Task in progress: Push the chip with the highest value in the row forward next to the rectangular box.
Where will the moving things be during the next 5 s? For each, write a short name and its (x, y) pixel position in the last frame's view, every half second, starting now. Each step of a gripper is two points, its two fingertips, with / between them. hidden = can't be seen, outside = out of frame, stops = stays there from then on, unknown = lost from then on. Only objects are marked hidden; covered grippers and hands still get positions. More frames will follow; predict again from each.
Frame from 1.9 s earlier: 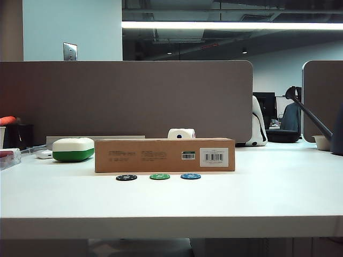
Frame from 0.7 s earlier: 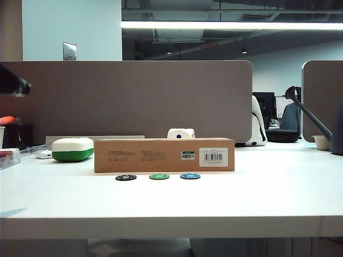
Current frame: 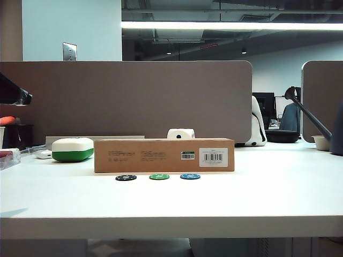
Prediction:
black poker chip: (126, 177) (126, 177) (126, 177) (126, 177) (126, 177) (126, 177) (126, 177) (126, 176) (131, 174) (135, 173) (135, 173)
robot's left gripper: (30, 100)/(30, 100) (30, 102)/(30, 102) (28, 103)/(28, 103) (19, 104)/(19, 104) (22, 107)/(22, 107) (25, 124)/(25, 124) (26, 133)/(26, 133) stops
robot's right gripper: outside outside (116, 112)/(118, 113) (122, 176)/(124, 176) (119, 180)/(120, 180) (124, 180)/(126, 180) (128, 179)/(130, 180) (123, 180)/(124, 180) (125, 178)/(127, 179) (133, 176)/(135, 176) (134, 177)/(136, 177)

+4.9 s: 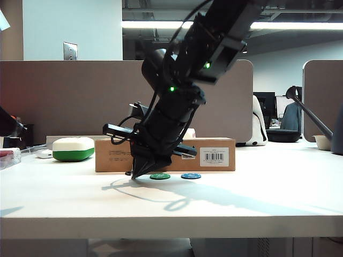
robot's left gripper: (26, 133)/(26, 133) (24, 124)/(24, 124) outside outside outside outside outside outside outside stops
robot's right gripper: (133, 178)/(134, 178) (142, 142)/(144, 142) (184, 102)/(186, 102) (248, 14)/(251, 14) outside outside outside outside outside outside outside

